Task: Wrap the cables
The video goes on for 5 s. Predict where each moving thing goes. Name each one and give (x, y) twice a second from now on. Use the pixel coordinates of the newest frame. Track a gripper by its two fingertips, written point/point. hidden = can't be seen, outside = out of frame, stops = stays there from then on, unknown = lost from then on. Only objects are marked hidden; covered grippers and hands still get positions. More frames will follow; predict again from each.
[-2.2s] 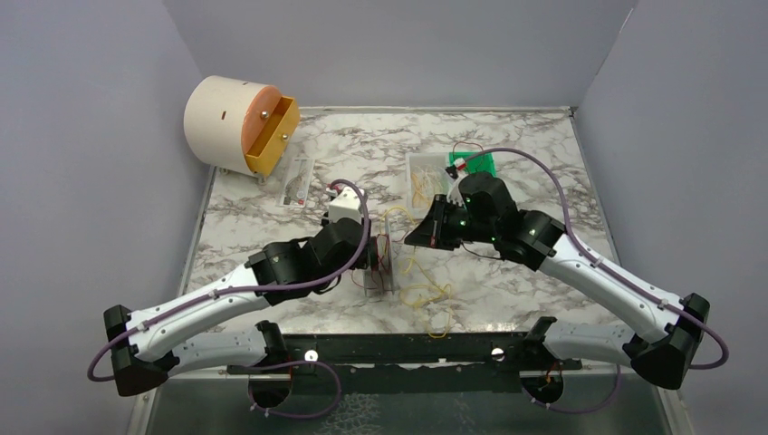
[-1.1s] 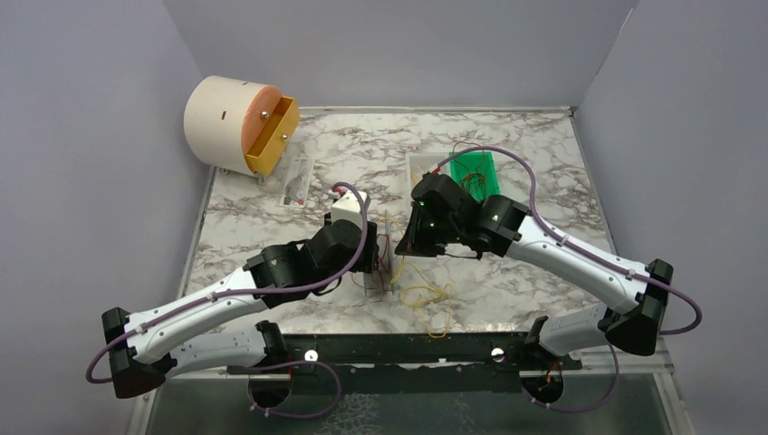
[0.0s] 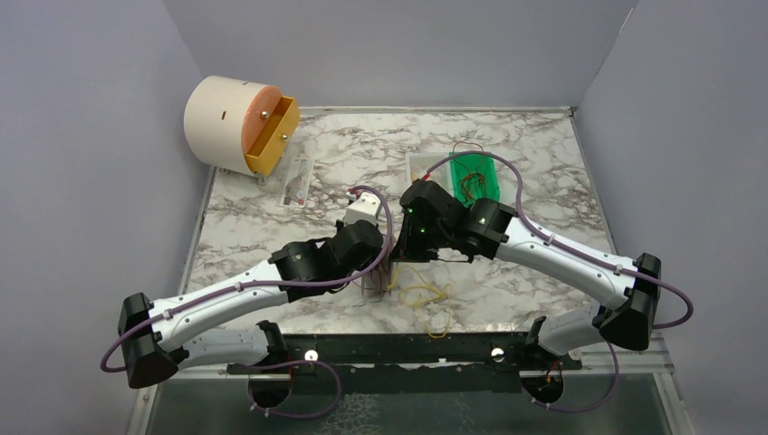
grey cable spool: (378, 262) (374, 261) (377, 257) (379, 253) (379, 241) (377, 216) (377, 191) (377, 179) (379, 174) (377, 165) (380, 152)
yellow cable: (420, 288) (420, 288) (421, 284) (422, 279) (422, 274) (418, 266) (412, 260) (408, 256) (409, 254) stops
robot's left gripper: (365, 243)/(371, 245) (367, 244)/(367, 244) (363, 244)/(363, 244) (366, 240)/(366, 240) (363, 231)/(363, 231) (354, 203)/(354, 203) (351, 181)/(351, 181) (349, 171)/(349, 171) (350, 167)/(350, 167) (344, 160)/(344, 160) (345, 147)/(345, 147)
robot's right gripper: (394, 258)/(394, 258) (390, 258)/(390, 258) (403, 239)/(403, 239) (416, 219)/(430, 217) (424, 213)/(443, 211) (420, 209)/(443, 201) (422, 246)/(449, 229) (408, 249)/(434, 233) (400, 245)/(417, 233) (404, 242)/(404, 242) (412, 260)/(412, 260)

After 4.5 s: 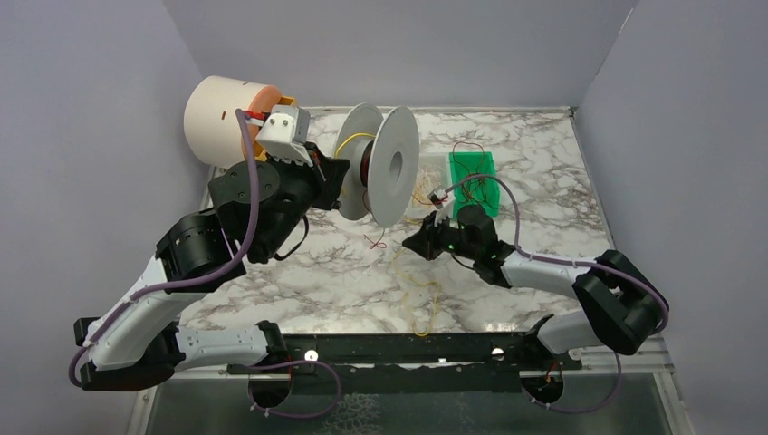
grey cable spool: (377, 165) (380, 152) (382, 138) (386, 152) (380, 183) (374, 220) (374, 248) (379, 264) (379, 260) (378, 240) (371, 206)
yellow cable: (408, 250) (406, 250) (405, 250) (394, 282) (401, 283) (416, 263) (416, 247) (415, 243) (407, 254) (408, 250) (400, 234)
robot's left gripper: (344, 160)/(344, 160) (345, 148)/(345, 148) (360, 138)/(360, 138) (367, 145)/(367, 145) (361, 171)/(361, 171) (366, 197)/(366, 197) (369, 227)/(369, 227) (367, 247)/(367, 247) (359, 242)/(359, 242) (362, 224)/(362, 224) (339, 185)/(339, 185)
robot's right gripper: (403, 242)/(404, 242) (412, 259)/(412, 259) (402, 300)/(402, 300) (376, 312)/(376, 312) (398, 275)/(398, 275) (425, 242)/(425, 242) (431, 211)/(431, 211) (442, 202)/(442, 202) (433, 230)/(433, 230) (419, 230)/(422, 228) (421, 241)/(433, 230)

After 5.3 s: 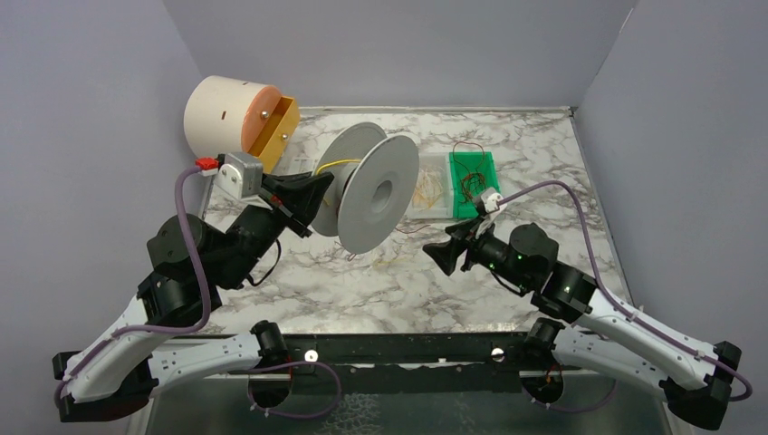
grey cable spool: (365, 187) (359, 176) (355, 168) (356, 163) (359, 164) (357, 153) (370, 136) (395, 121) (394, 152) (385, 180) (374, 213)
yellow cable: (380, 220) (373, 209) (366, 200) (367, 196) (364, 193) (367, 186) (388, 179) (394, 180) (389, 215) stops
robot's left gripper: (331, 173)/(331, 173) (324, 162)/(324, 162) (315, 154)/(315, 154) (312, 149)/(312, 149) (320, 150)/(320, 150) (318, 143)/(318, 143) (338, 127)/(338, 127) (372, 114)/(372, 114) (377, 141)/(377, 141) (366, 166)/(366, 166) (359, 190)/(359, 190)
robot's right gripper: (425, 245)/(444, 229) (413, 250)/(433, 234) (393, 258)/(406, 237) (384, 253)/(392, 232) (374, 257)/(376, 243) (382, 254)/(382, 254) (404, 258)/(404, 258) (385, 289)/(385, 289) (385, 298)/(385, 298) (394, 270)/(394, 270) (413, 235)/(413, 235)

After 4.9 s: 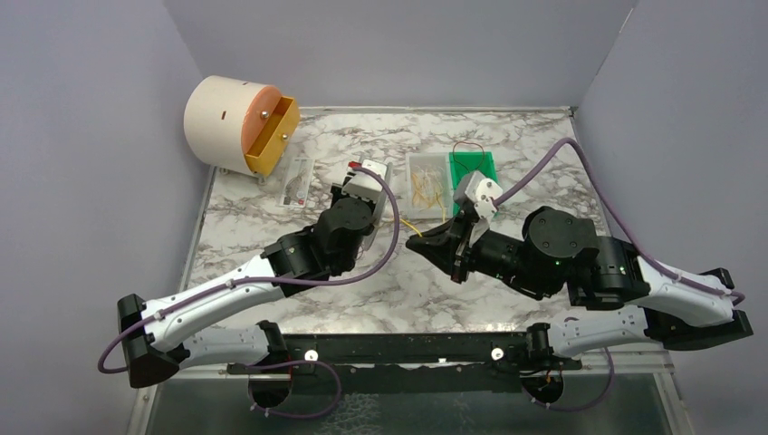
grey cable spool: (376, 207) (370, 237) (372, 254) (376, 242) (381, 231) (390, 221) (404, 217) (409, 213) stops
yellow cable: (392, 219) (389, 224) (386, 225) (386, 222) (385, 219) (390, 217) (405, 222) (412, 220) stops
robot's left gripper: (357, 186)/(357, 186) (364, 211)/(364, 211) (358, 233)/(358, 233) (350, 240)/(350, 240) (343, 226)/(343, 226) (359, 203)/(359, 203) (368, 200)/(368, 200) (367, 194)/(367, 194) (370, 192)/(370, 192) (368, 191)/(368, 191) (362, 192)/(362, 192)
robot's right gripper: (410, 241)/(410, 241) (410, 212)/(410, 212) (420, 166)/(420, 166) (430, 182)/(430, 182) (422, 219)/(422, 219) (404, 243)/(404, 242) (408, 254)/(409, 250) (416, 248)/(418, 243) (421, 253)/(425, 245) (428, 258)/(433, 249) (434, 260)/(442, 251)

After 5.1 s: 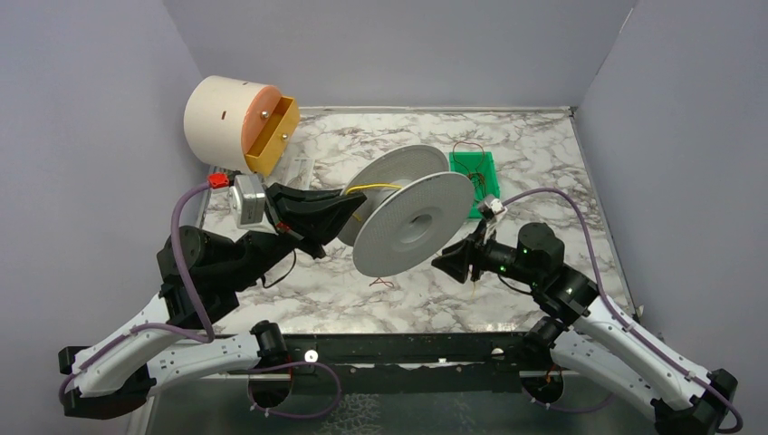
grey cable spool: (407, 210) (408, 212) (411, 212) (412, 214) (407, 215) (400, 206) (390, 181) (386, 164) (384, 165) (379, 183) (376, 210)
yellow cable: (412, 216) (410, 215) (410, 214) (410, 215) (407, 220) (403, 217) (397, 205) (396, 201) (393, 201) (388, 202) (384, 215)
robot's left gripper: (363, 192)/(363, 192) (366, 193)/(366, 193) (370, 194)/(370, 194) (371, 196)/(371, 196) (368, 197)/(368, 197) (363, 197)/(363, 197) (352, 171)/(352, 171) (357, 151)/(357, 151) (368, 154)/(368, 154) (365, 170)/(365, 170) (361, 192)/(361, 192)
robot's right gripper: (433, 261)/(441, 252) (429, 265)/(438, 255) (428, 262)/(439, 246) (442, 260)/(457, 245) (451, 262)/(463, 253) (456, 259)/(457, 258) (449, 271)/(449, 271) (440, 277)/(440, 277) (418, 291)/(418, 291) (411, 262)/(411, 262) (409, 231)/(409, 231)

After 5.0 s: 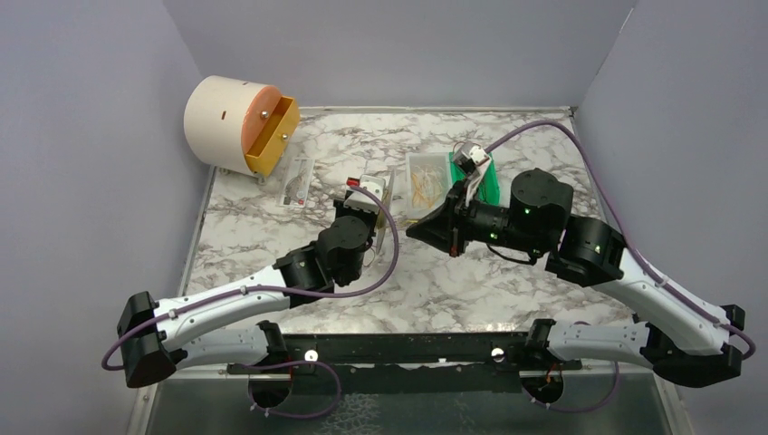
grey cable spool: (376, 210) (372, 237) (378, 260) (379, 268) (389, 256) (401, 245) (412, 242) (420, 244) (422, 239) (405, 229) (381, 214)
yellow cable: (384, 215) (379, 232) (381, 245) (385, 252) (387, 247) (396, 236) (406, 232) (412, 234) (413, 230) (395, 221) (371, 207)
robot's left gripper: (361, 191)/(361, 191) (364, 217)/(364, 217) (365, 242)/(365, 242) (363, 249)/(363, 249) (366, 238)/(366, 238) (376, 218)/(376, 218) (383, 208)/(383, 208) (387, 209)/(387, 209) (386, 206)/(386, 206) (367, 201)/(367, 201) (343, 189)/(343, 189)
robot's right gripper: (409, 231)/(409, 231) (395, 207)/(395, 207) (408, 193)/(408, 193) (432, 220)/(432, 220) (427, 242)/(427, 242) (422, 255)/(422, 255) (422, 273)/(422, 273) (427, 285)/(427, 285) (424, 279)/(423, 276) (428, 281)/(426, 272) (431, 275)/(433, 263)

